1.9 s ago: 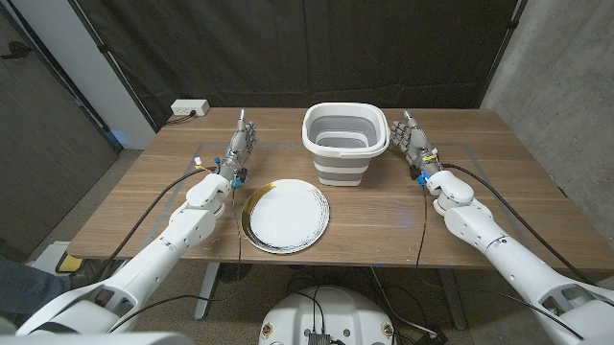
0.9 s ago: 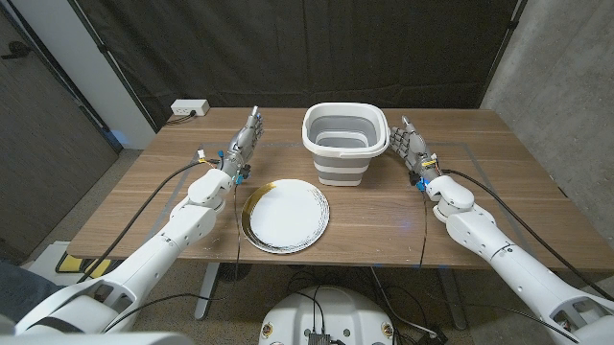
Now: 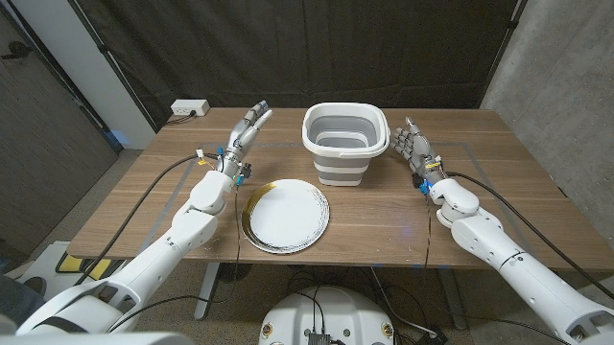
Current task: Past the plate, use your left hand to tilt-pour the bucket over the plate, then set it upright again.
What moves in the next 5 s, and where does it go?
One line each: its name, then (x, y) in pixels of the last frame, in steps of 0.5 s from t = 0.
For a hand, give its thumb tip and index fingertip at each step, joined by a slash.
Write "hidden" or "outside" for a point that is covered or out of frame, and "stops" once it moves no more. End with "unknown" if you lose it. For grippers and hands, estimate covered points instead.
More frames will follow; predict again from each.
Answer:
left robot hand: (272, 111)/(264, 102) (280, 110)/(267, 92) (279, 112)/(266, 85) (278, 119)/(269, 86) (280, 126)/(279, 91) (283, 133)/(289, 97) (286, 138)/(298, 101) (289, 139)/(306, 106) (293, 140)/(314, 110) (295, 142)/(319, 114) (294, 144)/(320, 117)
right robot hand: (408, 117)/(397, 128) (414, 110)/(402, 123) (413, 105)/(402, 118) (409, 102)/(397, 113) (413, 101)/(400, 113) (418, 100)/(404, 113) (425, 100)/(409, 114) (434, 100)/(416, 116) (441, 102)/(422, 119) (446, 106)/(426, 123) (449, 108)/(430, 126)

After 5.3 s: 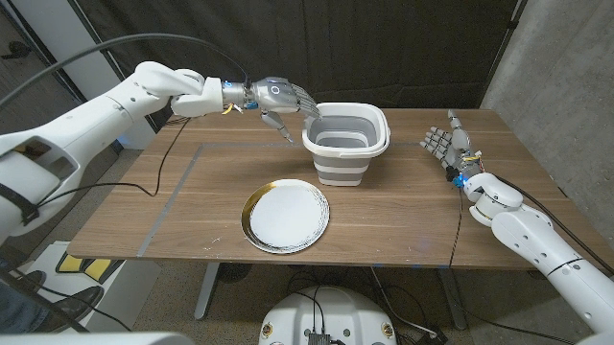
white and gray collapsible bucket: (345, 142) (345, 142) (345, 142) (345, 142) (346, 142) (348, 138) (345, 132) (336, 126) (327, 121) (312, 118) (297, 117)
left robot hand: (293, 145)/(319, 120) (295, 143)/(323, 123) (298, 143)/(322, 131) (301, 144)/(321, 138) (304, 144)/(320, 142) (307, 141)/(318, 138) (305, 138)/(316, 135) (297, 136)/(307, 132) (289, 134)/(298, 130) (274, 134)/(284, 129) (260, 134)/(270, 129)

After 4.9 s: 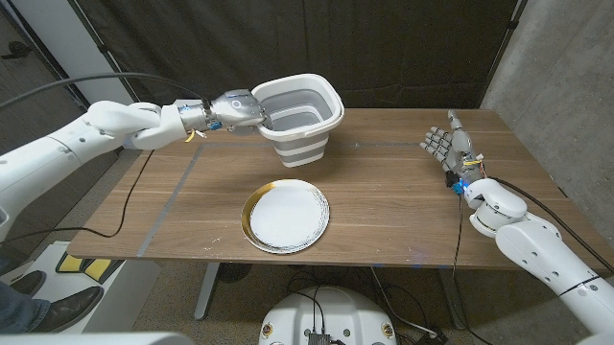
white and gray collapsible bucket: (298, 117) (290, 116) (284, 115) (284, 112) (283, 111) (283, 111) (280, 109) (276, 110) (278, 115) (282, 120) (282, 123)
left robot hand: (262, 134)/(272, 128) (254, 134)/(264, 129) (247, 133)/(257, 129) (247, 131)/(255, 127) (244, 132)/(253, 128) (241, 132)/(251, 128) (236, 131)/(246, 126) (231, 130)/(241, 126) (232, 132)/(241, 129) (236, 135)/(246, 132) (237, 136)/(246, 132)

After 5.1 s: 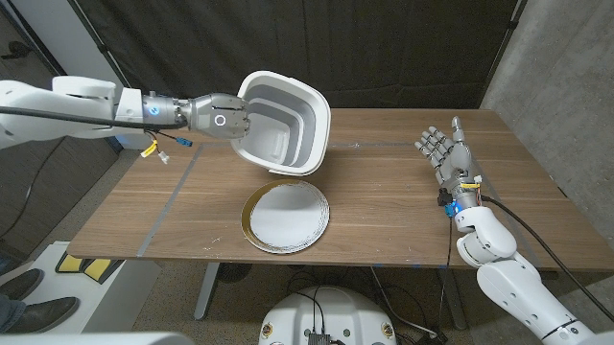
white and gray collapsible bucket: (282, 124) (278, 130) (277, 135) (276, 137) (273, 135) (270, 134) (268, 132) (271, 131) (282, 127) (296, 114) (312, 99)
left robot hand: (237, 136)/(247, 132) (237, 134)/(247, 130) (242, 132)/(254, 131) (249, 127)/(264, 127) (253, 123)/(267, 122) (253, 120)/(269, 118) (255, 118)/(271, 116) (260, 117)/(276, 115) (264, 112)/(280, 109) (269, 104)/(283, 100) (274, 97)/(286, 92)
right robot hand: (456, 117)/(431, 127) (457, 117)/(431, 127) (461, 120)/(434, 128) (466, 123)/(438, 129) (467, 122)/(438, 128) (468, 121)/(440, 127) (471, 124)/(442, 128) (474, 127)/(444, 130) (474, 123)/(444, 128) (473, 116)/(443, 124) (471, 108)/(442, 121)

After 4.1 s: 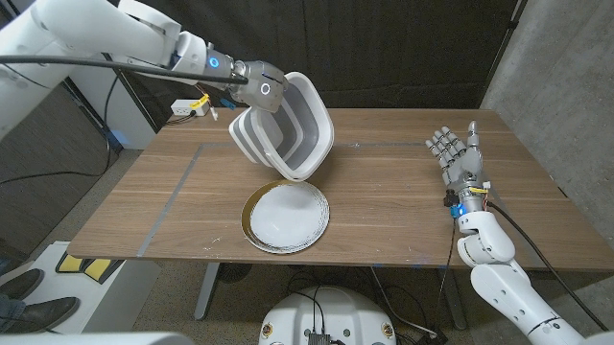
white and gray collapsible bucket: (284, 127) (299, 111) (315, 96) (327, 84) (324, 84) (326, 92) (333, 104) (338, 116) (338, 126) (341, 134) (345, 139)
left robot hand: (265, 110)/(280, 107) (270, 103)/(284, 99) (275, 96)/(287, 90) (279, 90)/(290, 83) (280, 90)/(290, 83) (284, 95)/(293, 87) (290, 106)/(298, 96) (295, 118)/(303, 106) (299, 128)/(306, 116) (303, 137)/(310, 125) (304, 144)/(314, 131)
right robot hand: (474, 122)/(444, 127) (473, 114)/(443, 124) (471, 107)/(442, 120) (470, 100)/(441, 117) (468, 98)/(439, 115) (464, 99)/(436, 115) (461, 102)/(433, 118) (459, 106)/(432, 121) (455, 111)/(429, 123) (451, 114)/(427, 126) (452, 118)/(428, 130)

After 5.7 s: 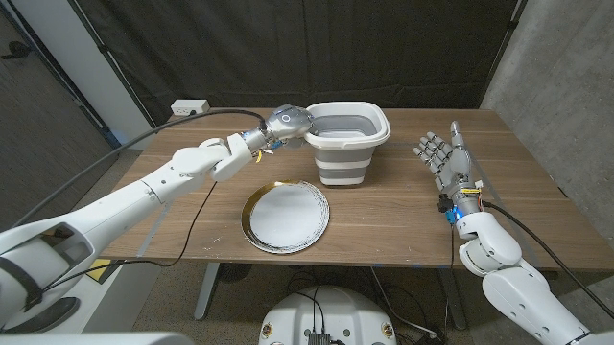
left robot hand: (305, 144)/(317, 132) (307, 145)/(319, 133) (308, 146)/(321, 130) (310, 147)/(326, 124) (311, 144)/(329, 117) (314, 140)/(329, 113) (310, 136)/(321, 108) (303, 131)/(308, 102) (296, 126)/(295, 96) (282, 119)/(276, 98) (262, 116)/(259, 108)

